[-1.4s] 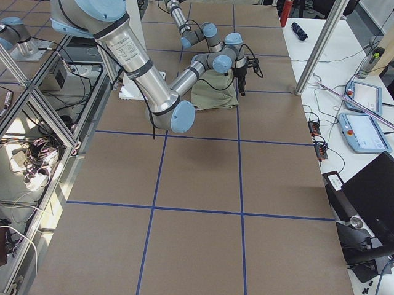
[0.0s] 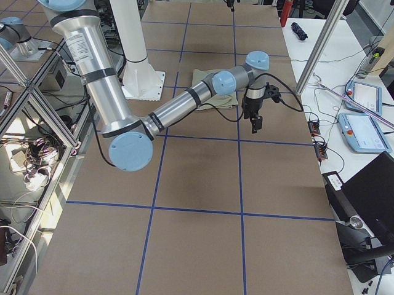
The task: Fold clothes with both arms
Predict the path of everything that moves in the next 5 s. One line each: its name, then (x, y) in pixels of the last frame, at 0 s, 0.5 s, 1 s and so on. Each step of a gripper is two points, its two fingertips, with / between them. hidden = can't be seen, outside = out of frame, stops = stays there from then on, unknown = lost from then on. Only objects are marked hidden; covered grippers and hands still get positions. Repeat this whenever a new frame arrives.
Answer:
robot's left gripper: (239, 3)/(233, 11) outside outside outside stops
robot's right gripper: (246, 121)/(254, 135) (220, 169)/(224, 188) (199, 187)/(200, 208) (195, 189)/(196, 211) (195, 190)/(195, 211) (194, 190)/(195, 212) (194, 190)/(195, 211) (195, 188)/(196, 209) stops

